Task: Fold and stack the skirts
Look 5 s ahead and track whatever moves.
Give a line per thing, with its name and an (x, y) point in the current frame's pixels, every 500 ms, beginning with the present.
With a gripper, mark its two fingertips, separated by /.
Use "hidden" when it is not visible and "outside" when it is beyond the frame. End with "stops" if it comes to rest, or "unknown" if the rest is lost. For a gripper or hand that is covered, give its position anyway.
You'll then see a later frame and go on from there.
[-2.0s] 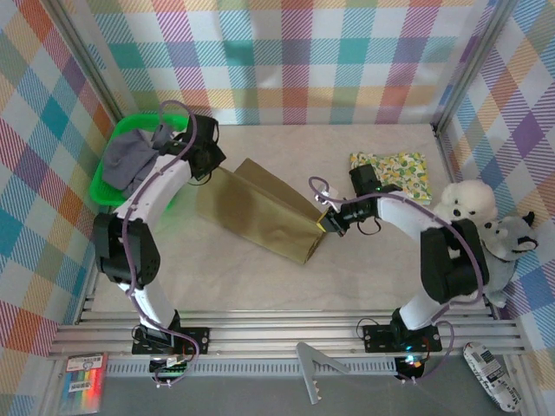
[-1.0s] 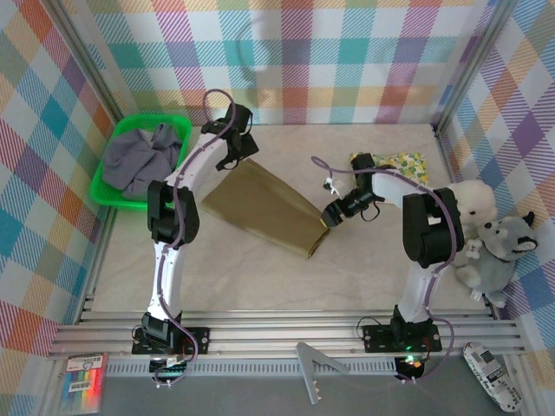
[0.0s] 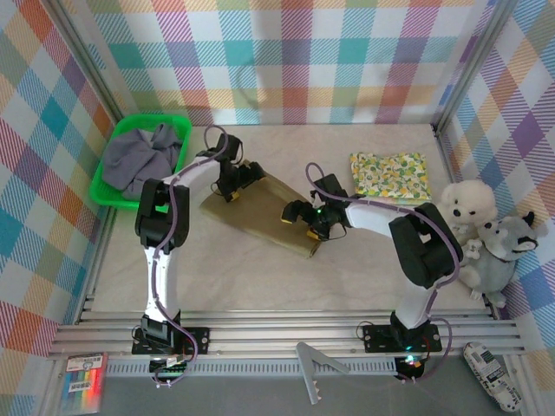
olive green skirt: (262, 210) (276, 210) (276, 211) (276, 211) (276, 211) (276, 210) (278, 208) (278, 208) (275, 211) (272, 214) (272, 215)
robot's left gripper: (239, 195)/(261, 180) (224, 199)/(247, 182) (238, 215)/(258, 195) (239, 214)/(258, 194) (256, 190)/(269, 183) (287, 188)/(289, 187) (289, 188)/(291, 187) (289, 188)/(291, 187) (286, 190)/(288, 189) (276, 189)/(282, 184) (231, 192)/(252, 175)
robot's right gripper: (286, 219)/(308, 233) (299, 203)/(322, 214) (276, 215)/(298, 229) (310, 217)/(333, 233) (342, 215)/(369, 228) (333, 217)/(355, 233) (329, 224)/(341, 242) (329, 218)/(340, 236) (336, 234)/(337, 236) (328, 222)/(328, 223) (332, 224)/(333, 225)

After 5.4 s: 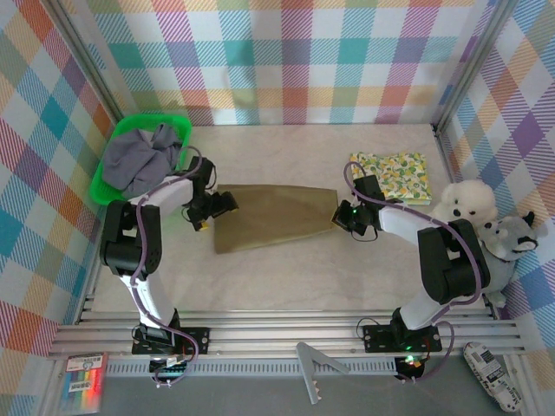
olive green skirt: (271, 216) (271, 216) (271, 216) (256, 216) (246, 219) (245, 219) (243, 220) (241, 221) (246, 223) stops
robot's left gripper: (208, 225)/(232, 211) (219, 224)/(225, 221) (219, 224)/(221, 223) (215, 226)/(217, 225) (216, 226)/(218, 224) (213, 224)/(218, 221) (208, 223)/(214, 220) (209, 227)/(214, 224) (191, 216)/(201, 211) (184, 213)/(208, 194) (223, 222)/(239, 198)
robot's right gripper: (335, 221)/(336, 221) (335, 222)/(335, 222) (333, 216)/(334, 217) (288, 194)/(289, 194) (227, 211)/(227, 211) (229, 219)/(230, 219) (230, 223)/(230, 223) (227, 233)/(228, 233) (223, 234)/(232, 234) (236, 219)/(259, 211) (266, 199)/(287, 204)

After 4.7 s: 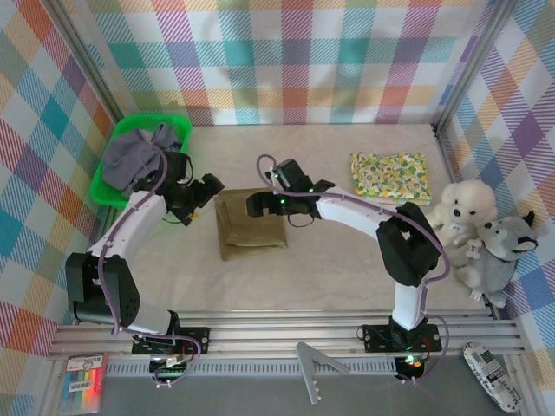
robot's left gripper: (198, 213)/(220, 191) (228, 225)/(244, 200) (240, 234)/(253, 208) (234, 220)/(254, 201) (222, 205)/(248, 194) (210, 218)/(225, 208) (223, 223)/(227, 221) (220, 219)/(220, 219) (229, 215)/(229, 215) stops
robot's right gripper: (251, 208)/(277, 205) (254, 193)/(274, 198) (249, 190)/(268, 198) (270, 204)/(286, 222) (272, 208)/(289, 226) (263, 196)/(278, 193) (259, 201)/(270, 198) (290, 214)/(294, 214) (293, 241)/(296, 242) (289, 199)/(296, 200) (273, 200)/(281, 200)

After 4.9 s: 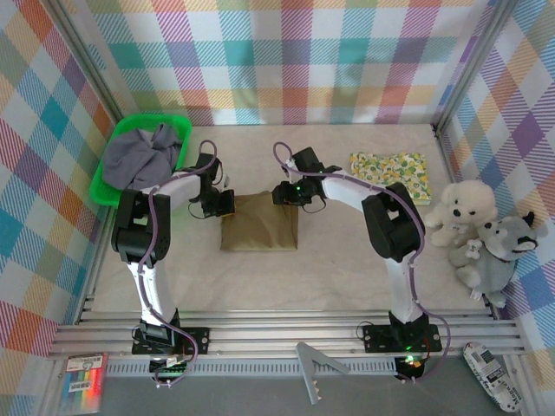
olive green skirt: (259, 222) (259, 219) (265, 213) (265, 213) (265, 211) (265, 211) (263, 211) (265, 211) (295, 200) (332, 181) (359, 161)
robot's left gripper: (231, 213)/(231, 213) (230, 205)/(232, 204) (219, 205)/(232, 198) (249, 209)/(255, 204) (248, 208)/(256, 201) (248, 208)/(257, 201) (248, 208)/(257, 201) (239, 209)/(259, 192) (223, 205)/(242, 185) (222, 211)/(241, 191) (221, 213)/(241, 193)
robot's right gripper: (274, 201)/(283, 201) (280, 196)/(281, 196) (282, 191)/(289, 193) (281, 196)/(282, 196) (290, 199)/(307, 204) (282, 205)/(297, 211) (286, 208)/(288, 209) (288, 209)/(289, 209) (317, 190)/(318, 190) (347, 166)/(347, 166) (367, 144)/(368, 144)

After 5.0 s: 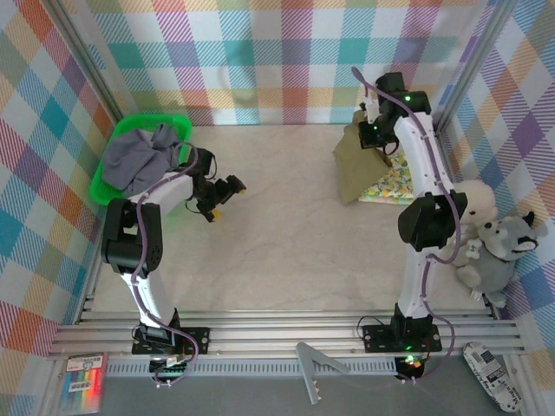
olive green skirt: (361, 159) (380, 156) (391, 162) (392, 168) stops
lavender gray skirt: (140, 162) (140, 162) (140, 162) (140, 162) (141, 162) (142, 162) (146, 161) (156, 149) (212, 128) (272, 161) (304, 179)
robot's left gripper: (221, 213)/(241, 193) (221, 215)/(241, 195) (219, 219)/(239, 199) (212, 213)/(233, 194) (138, 168)/(164, 149) (155, 171)/(171, 159) (158, 155)/(158, 155) (146, 107)/(146, 106) (222, 72)/(222, 72) (277, 143)/(277, 143) (232, 194)/(257, 181)
robot's right gripper: (368, 144)/(368, 144) (395, 139)/(395, 139) (417, 157)/(417, 157) (414, 160)/(438, 157) (409, 131)/(440, 141) (390, 143)/(413, 156) (393, 150)/(417, 163) (398, 155)/(417, 174) (390, 156)/(405, 177) (381, 158)/(395, 178) (324, 177)/(342, 190)

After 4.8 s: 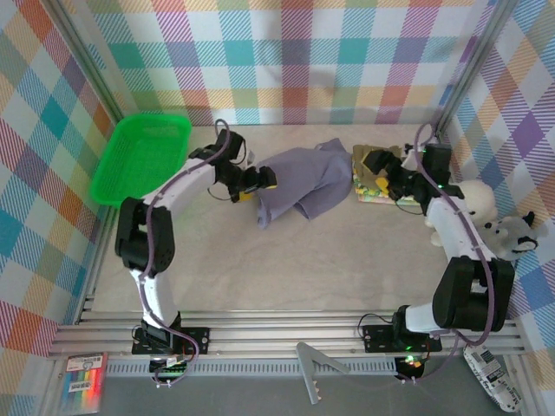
lavender gray skirt: (304, 179) (304, 179) (303, 179) (303, 179) (305, 179) (309, 179) (310, 179) (285, 163) (262, 158) (256, 167) (254, 185)
robot's left gripper: (252, 195)/(274, 186) (228, 209)/(252, 194) (214, 215)/(237, 196) (210, 215)/(233, 195) (217, 214)/(238, 195) (251, 208)/(264, 193) (266, 206)/(273, 195) (266, 188)/(266, 188) (248, 94)/(249, 94) (241, 116)/(241, 116) (247, 123)/(247, 123)
robot's right gripper: (362, 161)/(375, 180) (291, 208)/(311, 211) (255, 232)/(273, 225) (253, 221)/(271, 216) (286, 222)/(286, 221) (298, 228)/(298, 227) (300, 227)/(300, 227) (302, 211)/(302, 211) (305, 130)/(306, 129) (298, 153)/(298, 152) (310, 160)/(310, 159)

